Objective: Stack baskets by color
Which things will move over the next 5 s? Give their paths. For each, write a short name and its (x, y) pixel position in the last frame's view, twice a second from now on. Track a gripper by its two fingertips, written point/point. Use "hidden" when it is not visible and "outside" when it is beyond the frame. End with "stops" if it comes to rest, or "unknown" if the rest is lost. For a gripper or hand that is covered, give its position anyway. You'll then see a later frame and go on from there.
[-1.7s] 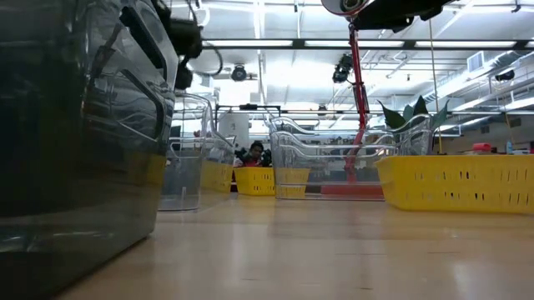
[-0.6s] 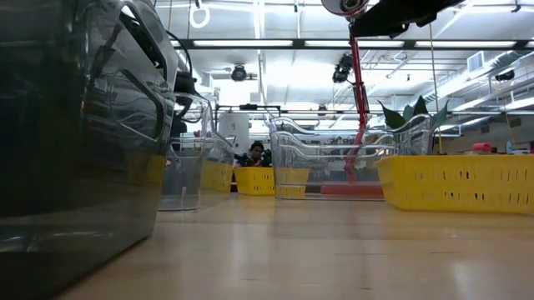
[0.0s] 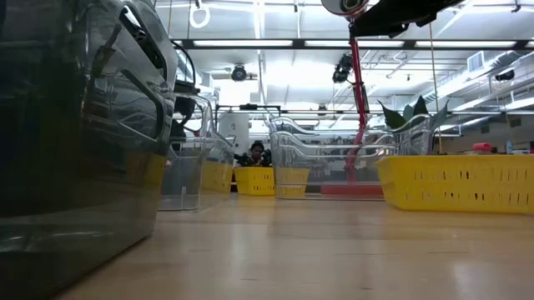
smoky gray plastic bin: (197, 165) (203, 151) (215, 115) (231, 64) (266, 17) (306, 8) (357, 17) (376, 58) (378, 135) (377, 152) (377, 152)
robot's left gripper: (144, 182)/(146, 182) (155, 169)/(155, 169) (174, 114)/(174, 114) (195, 90)/(195, 90) (237, 43)/(237, 42) (251, 38)/(252, 37) (286, 41)/(287, 41) (299, 119)/(299, 118) (291, 130)/(311, 120) (311, 94)/(327, 76) (304, 41)/(309, 18)
robot's right gripper: (354, 27)/(348, 34) (354, 27)/(348, 34) (345, 30)/(341, 37) (326, 36)/(325, 41) outside outside outside outside outside outside outside

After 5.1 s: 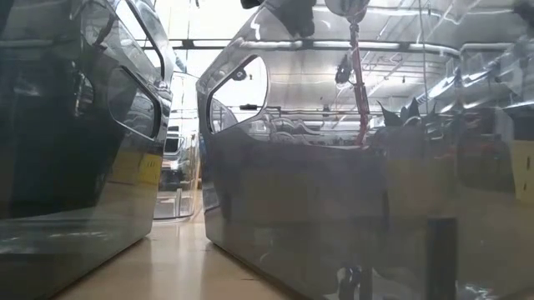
smoky gray plastic bin: (377, 152) (355, 152) (307, 154) (307, 154) (307, 154) (348, 158) (398, 162) (439, 165) (439, 165) (439, 165) (435, 161)
robot's left gripper: (302, 42)/(305, 21) (291, 82)/(292, 63) (313, 81)/(315, 58) (279, 61)/(262, 25) (304, 126)/(288, 105) (348, 128)/(349, 127) (508, 60)/(514, 56) (433, 103)/(474, 74) (359, 138)/(378, 137) (352, 161)/(371, 160) (354, 167)/(355, 167)
robot's right gripper: outside outside (456, 131)/(433, 134) (525, 81)/(481, 97) outside/(507, 89) outside outside outside outside outside outside

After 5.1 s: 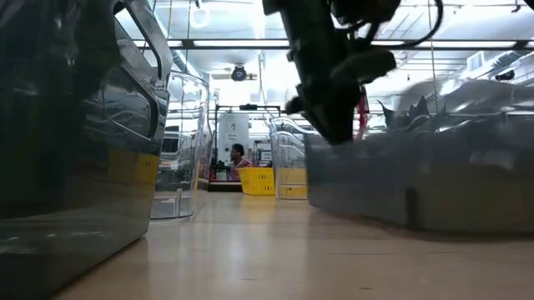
smoky gray plastic bin: (70, 142) (70, 142) (70, 142) (70, 142) (70, 142) (70, 142) (70, 142) (80, 143) (97, 145) (107, 147) (107, 147)
smoky gray plastic bin: (434, 160) (396, 52) (296, 4) hidden hidden (60, 50) (62, 83) (76, 100) (96, 107) (107, 110) (107, 110)
robot's left gripper: (345, 163)/(345, 163) (303, 70)/(303, 70) outside outside outside outside outside outside outside outside outside

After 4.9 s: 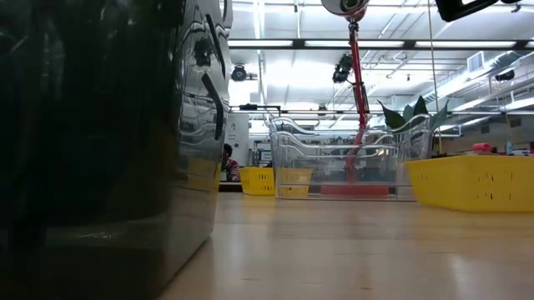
robot's left gripper: outside outside outside outside outside (209, 52)/(198, 56) (232, 101)/(228, 102) (241, 125)/(240, 125) (235, 147)/(235, 147) (246, 149)/(245, 154) (256, 163)/(257, 169)
robot's right gripper: outside outside outside outside outside/(360, 9) (373, 53)/(373, 70) (344, 56)/(348, 69) (331, 64)/(336, 74) (332, 63)/(335, 72) (336, 39)/(337, 55) (341, 37)/(341, 53)

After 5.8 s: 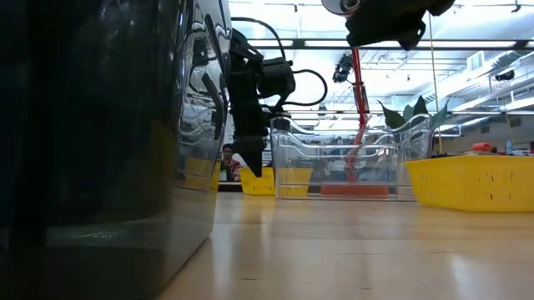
yellow slotted basket: (275, 181) (268, 150) (267, 121) (290, 100) (314, 78) (318, 72) (323, 66) (337, 65) (396, 61) (451, 78) (479, 115)
robot's left gripper: (256, 177)/(256, 180) (244, 166)/(244, 166) (246, 115)/(246, 115) (266, 96)/(266, 96) (274, 83)/(273, 83) (275, 78)/(275, 79) (279, 73)/(279, 74) (289, 66)/(283, 72) (293, 67)/(281, 74) (267, 91)/(253, 97) (248, 40)/(241, 42)
robot's right gripper: (349, 29)/(347, 44) (352, 24)/(351, 38) (354, 36)/(353, 46) (352, 63)/(357, 70) (342, 42)/(347, 50) (334, 62)/(338, 68) (338, 78)/(340, 81) (341, 82)/(341, 82) (384, 81)/(384, 81) (446, 84)/(446, 84) (474, 113)/(473, 113)

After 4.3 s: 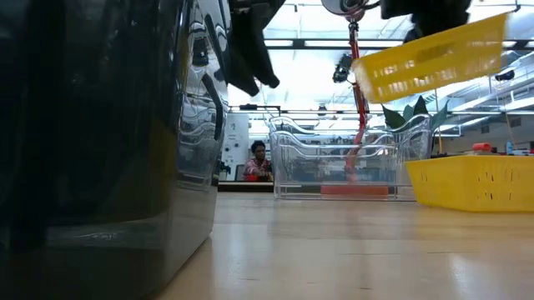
yellow slotted basket: (432, 59) (479, 107) (479, 127) (459, 142) (443, 156) (441, 164) (439, 171) stops
yellow slotted basket: (482, 183) (482, 183) (481, 183) (457, 183) (438, 183) stops
robot's left gripper: (274, 92)/(259, 100) (265, 64)/(255, 68) outside outside outside outside outside outside outside outside outside
robot's right gripper: (419, 80)/(419, 80) (467, 109)/(467, 109) (465, 126)/(464, 126) (439, 150)/(438, 150) (410, 149)/(394, 151) (457, 107)/(433, 117) outside outside outside outside (405, 40)/(404, 41)

